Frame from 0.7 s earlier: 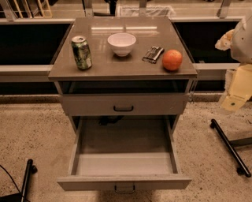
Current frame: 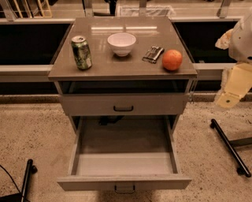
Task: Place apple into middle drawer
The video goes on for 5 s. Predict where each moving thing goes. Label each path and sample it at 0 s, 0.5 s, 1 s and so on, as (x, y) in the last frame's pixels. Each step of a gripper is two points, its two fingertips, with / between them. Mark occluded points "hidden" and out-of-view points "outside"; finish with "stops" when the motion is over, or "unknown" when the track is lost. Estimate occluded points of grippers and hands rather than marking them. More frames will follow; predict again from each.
red apple: (172, 60) (172, 60) (172, 60) (172, 60) (172, 60) (170, 59) (167, 56) (151, 57) (143, 64) (145, 78) (149, 111)
robot gripper: (219, 108)/(217, 45) (201, 83)/(211, 32) (184, 58)/(205, 19) (174, 62)/(192, 32) (163, 67)/(179, 46) (159, 65)/(167, 50) (157, 64)/(162, 48) (141, 67)/(146, 48) (133, 76)/(137, 55) (135, 88)/(138, 69) (141, 121)/(143, 103)

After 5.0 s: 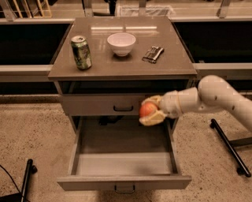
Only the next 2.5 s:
red apple: (149, 111) (146, 121) (142, 132) (138, 141) (132, 146) (132, 145)
robot gripper: (141, 121)/(143, 103) (138, 131)/(140, 114) (135, 141)/(137, 124) (131, 150)/(133, 134) (126, 154)/(128, 139) (125, 153)/(129, 138)

